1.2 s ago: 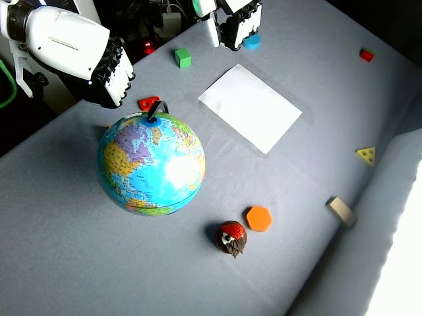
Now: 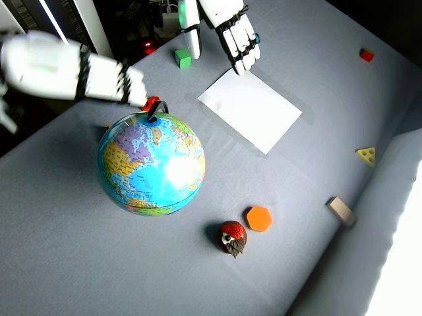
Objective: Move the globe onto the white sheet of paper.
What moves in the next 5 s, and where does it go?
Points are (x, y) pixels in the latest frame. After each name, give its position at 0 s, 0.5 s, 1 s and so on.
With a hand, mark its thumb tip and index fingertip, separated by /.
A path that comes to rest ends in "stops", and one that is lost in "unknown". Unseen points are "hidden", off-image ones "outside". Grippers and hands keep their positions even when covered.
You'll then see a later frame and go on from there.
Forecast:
blue globe on black stand: (152, 163) (152, 163) (152, 163) (152, 163) (152, 163) (158, 159) (168, 153) (191, 136) (220, 112) (238, 98) (253, 86)
left white robot hand: (92, 80)/(142, 80) (76, 111)/(128, 114) (59, 141)/(115, 149) (65, 157)/(122, 167) (78, 168)/(135, 181) (93, 170)/(148, 184) (109, 167)/(162, 180) (133, 153)/(184, 165) (163, 131)/(208, 142) (182, 119)/(223, 130) (199, 109)/(236, 120)
right white robot hand: (196, 57)/(241, 73) (194, 62)/(239, 79) (193, 67)/(236, 86) (193, 67)/(237, 87) (194, 67)/(238, 86) stops

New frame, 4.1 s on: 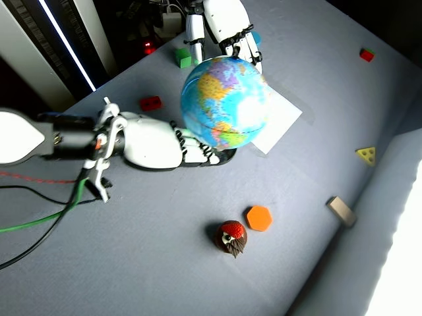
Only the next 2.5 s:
blue globe on black stand: (226, 107) (241, 95) (256, 84) (272, 72) stops
left white robot hand: (169, 127)/(212, 137) (186, 117)/(226, 128) (202, 106)/(239, 118) (219, 96)/(252, 109) (166, 91)/(211, 124) (152, 89)/(191, 141)
right white robot hand: (199, 66)/(241, 85) (198, 67)/(241, 86) (197, 67)/(240, 87) (196, 68)/(240, 88) (179, 63)/(221, 84) (145, 62)/(197, 90)

